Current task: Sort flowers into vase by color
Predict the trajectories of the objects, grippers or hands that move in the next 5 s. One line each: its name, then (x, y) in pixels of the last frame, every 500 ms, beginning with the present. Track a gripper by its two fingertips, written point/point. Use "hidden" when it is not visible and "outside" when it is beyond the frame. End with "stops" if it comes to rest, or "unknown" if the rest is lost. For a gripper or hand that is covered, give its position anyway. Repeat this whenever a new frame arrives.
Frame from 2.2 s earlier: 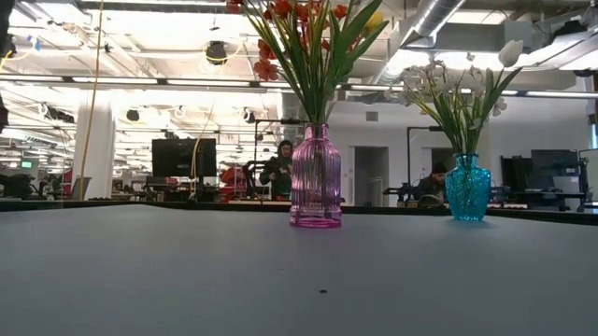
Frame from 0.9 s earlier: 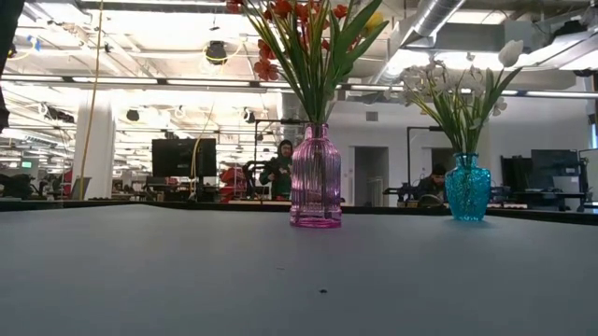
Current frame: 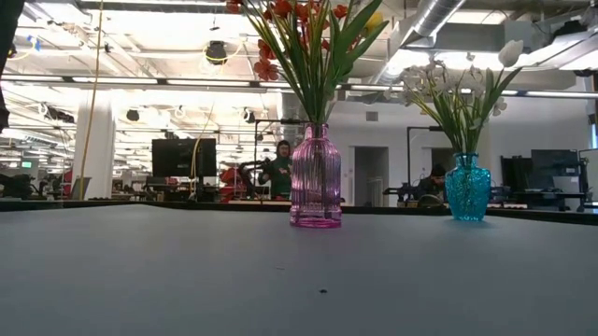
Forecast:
white tulip with green stem: hidden hidden hidden hidden hidden (444, 24) (437, 48) (443, 65) (448, 76) (453, 81) (461, 88)
robot's left gripper: outside outside outside outside outside (273, 37)/(277, 29) (273, 34)/(277, 25) stops
robot's right gripper: outside outside outside outside (445, 1)/(445, 2) (446, 66)/(446, 66) (445, 86)/(446, 85) (448, 99)/(449, 99) (453, 112)/(455, 111) (452, 113)/(455, 113) (451, 118)/(462, 116)

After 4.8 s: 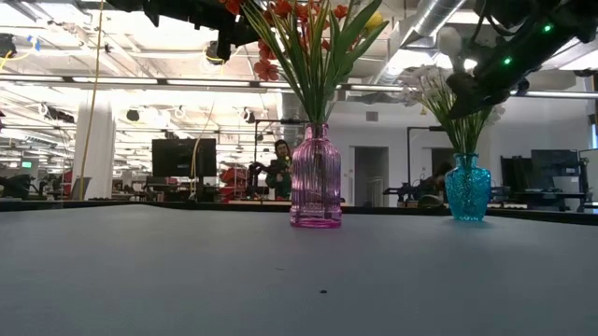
robot's left gripper: (274, 33)/(278, 24) (274, 33)/(278, 24) (276, 31)/(279, 21) (245, 18)/(248, 7) (211, 14)/(214, 5) (176, 63)/(177, 55) (170, 86)/(170, 85) (170, 108)/(170, 108) (169, 110)/(169, 110) (168, 115)/(168, 115) (168, 115)/(168, 115)
robot's right gripper: (447, 118)/(456, 117) (454, 107)/(466, 109) (454, 58)/(460, 75) (475, 3)/(473, 30) (496, 2)/(496, 3) (500, 50)/(500, 50) (482, 95)/(481, 95) (476, 95)/(475, 95) (471, 109)/(470, 110) (454, 93)/(454, 93) (461, 135)/(461, 135)

